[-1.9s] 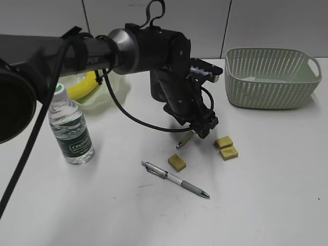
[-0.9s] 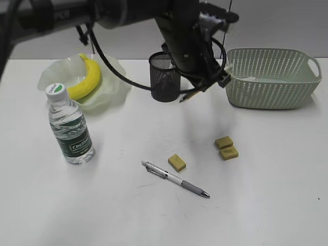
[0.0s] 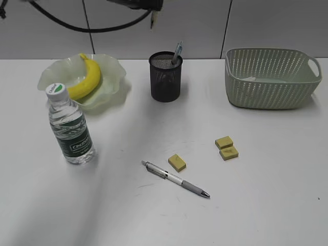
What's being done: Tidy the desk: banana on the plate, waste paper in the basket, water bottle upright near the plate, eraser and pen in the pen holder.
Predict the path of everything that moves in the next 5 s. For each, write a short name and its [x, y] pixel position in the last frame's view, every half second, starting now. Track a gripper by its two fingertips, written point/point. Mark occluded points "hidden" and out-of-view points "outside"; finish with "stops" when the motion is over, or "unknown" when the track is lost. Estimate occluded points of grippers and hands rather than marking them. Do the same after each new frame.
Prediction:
beige pen: [155, 2] [157, 23] [159, 45] [161, 66] [162, 68] stops
robot's left gripper: [157, 0]/[161, 0] [157, 21]/[160, 20] [163, 42]/[166, 41] [159, 49]/[170, 48] [155, 12]/[172, 9] outside outside outside stops
robot's right gripper: outside outside outside outside outside outside outside outside outside outside [259, 120]/[271, 101]

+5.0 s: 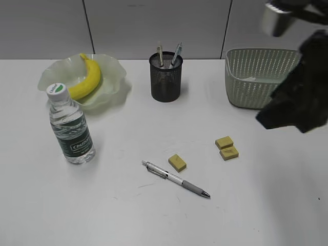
silver pen with grey grip: [176, 179] [176, 179] [176, 179] [176, 179] [176, 179] [176, 179] [176, 179] [176, 179] [175, 168] [162, 118] [153, 24]
robot's right gripper: [268, 121]/[281, 102] [192, 160]/[202, 142] [182, 183]/[191, 166] [176, 181]/[185, 166] [177, 185]/[185, 170] [174, 174]/[184, 160] [176, 175]/[186, 160] [175, 185]/[184, 171] [177, 179]/[181, 173] [163, 127]/[167, 123] [154, 5]/[159, 3]

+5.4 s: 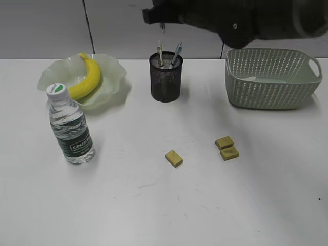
silver pen with grey grip: [160, 4] [160, 40] [159, 69] stops
robot's left gripper: outside outside outside outside outside outside outside outside outside/[11, 118] [108, 105]/[131, 114] [154, 116]/[174, 127]
robot's right gripper: [157, 2]/[162, 0] [156, 50]/[160, 48] [148, 55]/[168, 48] [166, 40]/[190, 31] [232, 62]/[261, 46] outside outside stops

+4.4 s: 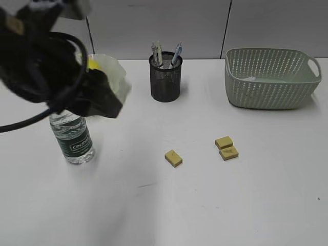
robot's left gripper: [90, 102]/[113, 111] [151, 112]/[171, 122] [160, 135]/[180, 149] [162, 150]/[180, 166] [165, 155]/[177, 166] [171, 131]/[181, 140] [174, 49]/[185, 56] [163, 12]/[175, 15] [166, 49]/[177, 53] [165, 53]/[175, 57] [165, 49]/[176, 53]

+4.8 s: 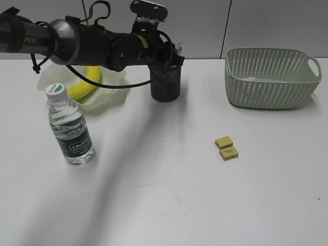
robot's left gripper: [164, 51]/[176, 55] [163, 46]/[177, 50] [161, 29]/[177, 34] outside/[141, 1] [42, 14]/[67, 21] outside outside stops
robot's right gripper: outside outside outside outside outside outside outside [285, 120]/[318, 104] [229, 148]/[258, 138] [224, 165]/[250, 156] [214, 152]/[239, 145]

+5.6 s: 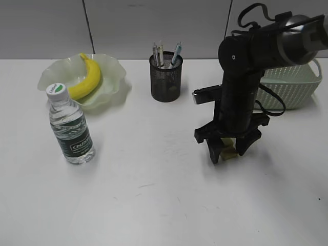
yellow eraser: [229, 153] [228, 153] [228, 153] [224, 128] [204, 91] [151, 118] [149, 121] stops
robot's right gripper: [216, 159]/[240, 152] [221, 156]/[240, 151] [225, 155]/[236, 152] [230, 137]/[241, 134] [212, 78]/[223, 76] [197, 29]/[197, 29] [178, 64]/[184, 62] [144, 103]/[159, 90] [146, 120]/[158, 108] [143, 128]/[156, 117] [144, 125]/[153, 118]

